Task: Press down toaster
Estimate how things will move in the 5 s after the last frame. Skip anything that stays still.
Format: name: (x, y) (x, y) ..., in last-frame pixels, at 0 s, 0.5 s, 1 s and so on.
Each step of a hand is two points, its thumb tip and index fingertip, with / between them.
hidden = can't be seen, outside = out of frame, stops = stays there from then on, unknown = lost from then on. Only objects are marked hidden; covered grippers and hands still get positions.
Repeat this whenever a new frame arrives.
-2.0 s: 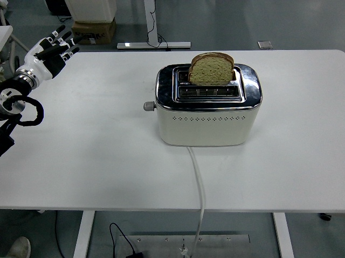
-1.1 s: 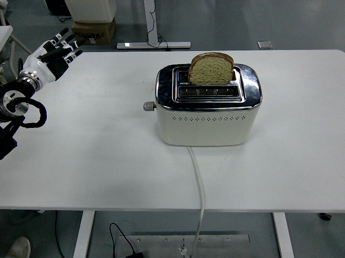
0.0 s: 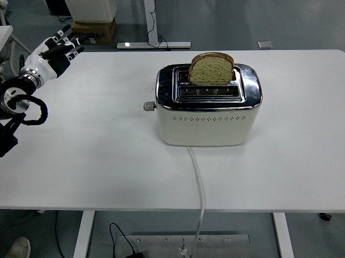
black and white robot hand: (88, 37)/(70, 25) (88, 37)/(70, 25) (106, 45)/(92, 22) (105, 96)/(102, 56) (87, 136)/(105, 90) (89, 148)/(119, 107) (103, 140)/(137, 101) (115, 138)/(147, 101) (118, 139)/(151, 102) (118, 142)/(151, 106) (118, 144)/(151, 109)

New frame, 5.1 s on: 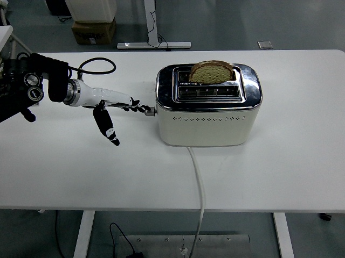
gray toaster lever: (150, 111) (151, 114) (151, 117) (151, 119) (151, 121) (150, 118) (150, 106) stops
slice of bread: (211, 80) (211, 84) (210, 86) (210, 87) (209, 88) (206, 84) (211, 73) stops
black and white robot hand: (119, 145)/(151, 109) (120, 148)/(152, 112) (121, 151)/(152, 115) (121, 153)/(152, 117) (120, 156)/(150, 119) (117, 157)/(148, 122) (116, 150)/(145, 113) (117, 98)/(143, 54) (131, 36)/(136, 3) outside (79, 5)/(63, 0)

